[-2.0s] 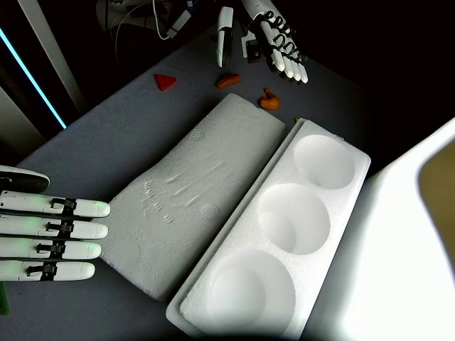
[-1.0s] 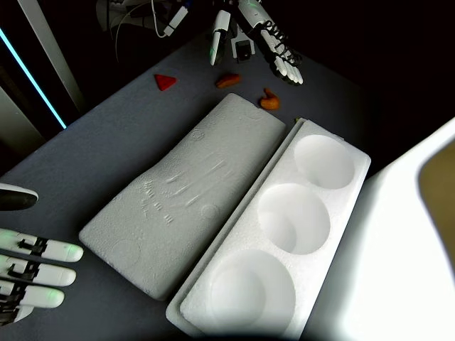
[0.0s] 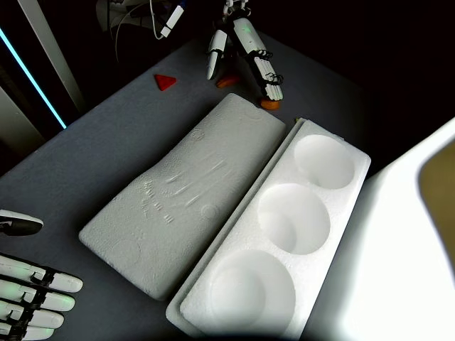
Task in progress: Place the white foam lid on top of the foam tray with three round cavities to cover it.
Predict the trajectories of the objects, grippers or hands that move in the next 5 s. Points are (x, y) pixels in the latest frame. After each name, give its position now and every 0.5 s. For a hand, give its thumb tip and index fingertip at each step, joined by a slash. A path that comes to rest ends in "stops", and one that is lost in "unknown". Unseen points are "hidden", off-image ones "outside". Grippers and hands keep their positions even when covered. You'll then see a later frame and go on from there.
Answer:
white foam lid: (185, 198) (185, 198) (185, 198) (185, 198) (185, 198) (185, 198) (185, 198) (180, 195) (167, 188) (158, 181) (163, 178)
left robot hand: (43, 224)/(82, 285) (54, 222)/(100, 275) (64, 223)/(111, 273) (73, 224)/(117, 277) (80, 226)/(122, 280) (81, 227)/(122, 280) (83, 226)/(123, 281) (77, 221)/(115, 280) (57, 209)/(90, 274) (40, 198)/(69, 269) (31, 190)/(61, 269)
right robot hand: (209, 79)/(272, 99) (206, 83)/(266, 106) (205, 86)/(263, 110) (205, 88)/(264, 111) (206, 90)/(264, 112) (206, 90)/(264, 112) (207, 91)/(264, 112) (204, 84)/(263, 106) (196, 68)/(260, 88) (192, 53)/(260, 69) (202, 40)/(276, 46)

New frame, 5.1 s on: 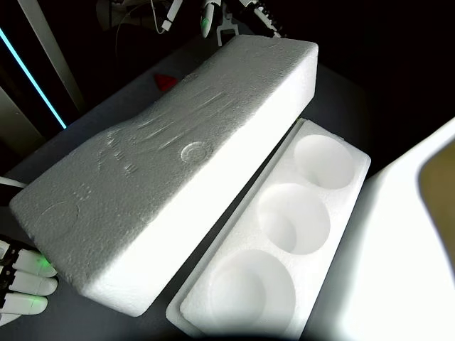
white foam lid: (164, 178) (191, 197) (244, 197) (266, 210) (270, 224) (273, 231) (277, 235) (279, 238) (277, 234) (273, 229) (273, 229)
left robot hand: (30, 188)/(59, 269) (55, 206)/(87, 307) (102, 229)/(151, 332) (135, 247)/(183, 338) (148, 259)/(191, 340) (153, 269)/(195, 340) (159, 275)/(202, 340) (164, 280)/(210, 340) (164, 274)/(208, 340) (156, 276)/(200, 340) (135, 273)/(184, 338)
right robot hand: (204, 37)/(279, 41) (223, 55)/(304, 52) (247, 54)/(339, 41) (268, 74)/(359, 58) (272, 91)/(356, 83) (276, 100)/(358, 94) (277, 104)/(359, 99) (277, 109)/(358, 103) (267, 112)/(329, 104) (263, 111)/(323, 104) (263, 102)/(327, 99)

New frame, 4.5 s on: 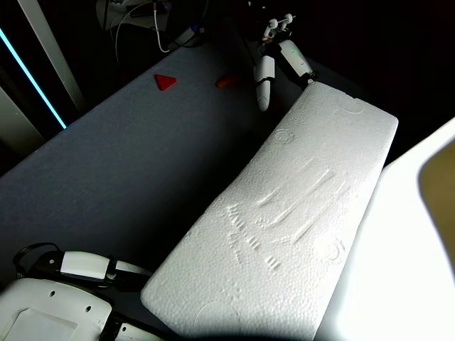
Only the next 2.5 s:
left robot hand: (156, 276)/(200, 340) (135, 273)/(184, 338) (115, 269)/(168, 335) (95, 265)/(151, 332) (74, 186)/(127, 204) (57, 141)/(121, 153)
right robot hand: (263, 111)/(323, 104) (263, 102)/(327, 99) (263, 92)/(331, 94) (263, 83)/(336, 89) (236, 45)/(315, 63) (200, 32)/(275, 38)

